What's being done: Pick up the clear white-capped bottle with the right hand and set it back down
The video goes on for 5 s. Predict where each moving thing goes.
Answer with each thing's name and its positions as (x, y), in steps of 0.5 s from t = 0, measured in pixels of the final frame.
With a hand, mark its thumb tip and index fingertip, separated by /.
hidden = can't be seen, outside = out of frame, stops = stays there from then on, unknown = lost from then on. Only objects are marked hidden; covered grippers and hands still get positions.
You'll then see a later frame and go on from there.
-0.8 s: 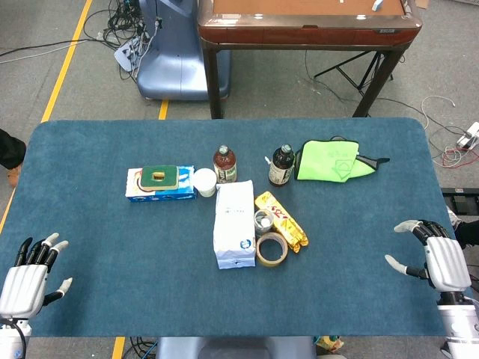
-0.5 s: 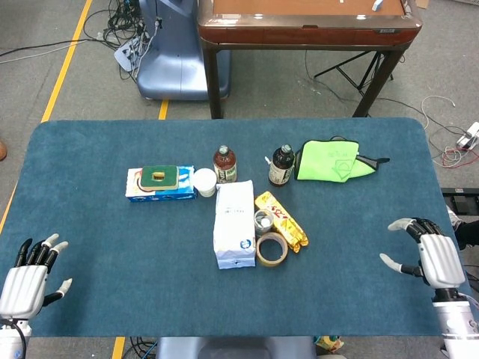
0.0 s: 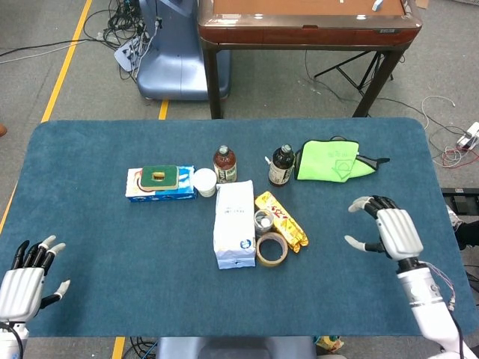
clear white-capped bottle: (264, 223) (264, 223) (264, 223) (264, 223) (265, 222) (264, 220) (270, 214) (293, 201) (312, 199) (310, 202) (312, 203)
left robot hand: (69, 281)/(64, 245) (61, 283)/(55, 248) (59, 284)/(53, 248) (58, 285)/(52, 249) (57, 286)/(51, 249) (56, 285)/(50, 249) (58, 284)/(51, 248) (62, 283)/(56, 246) (64, 284)/(59, 248) stops
right robot hand: (345, 237)/(349, 210) (290, 234)/(290, 209) (272, 231)/(273, 211) (263, 229)/(265, 213) (262, 227)/(264, 213) (261, 224)/(264, 211) (268, 215)/(272, 204) (290, 206)/(292, 194) (309, 204)/(312, 193) (308, 206)/(311, 196) (310, 207)/(312, 197)

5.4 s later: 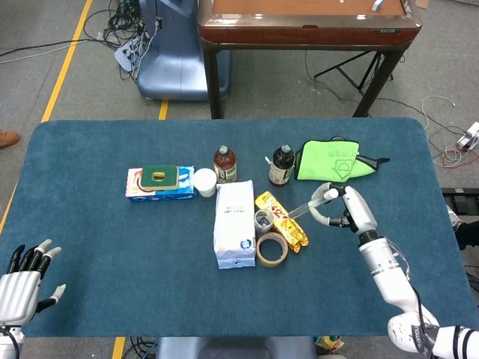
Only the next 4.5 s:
clear white-capped bottle: (313, 204) (316, 204) (319, 204) (319, 205) (312, 205) (290, 202) (275, 203) (270, 207) (266, 209) (262, 207)
right robot hand: (311, 207)/(313, 198) (314, 208)/(316, 198) (316, 208)/(318, 198) (315, 209)/(317, 199) (309, 209)/(310, 199) (289, 206)/(289, 196) (273, 208)/(274, 197) (267, 213)/(270, 201) (267, 217)/(268, 197) (268, 218)/(268, 185)

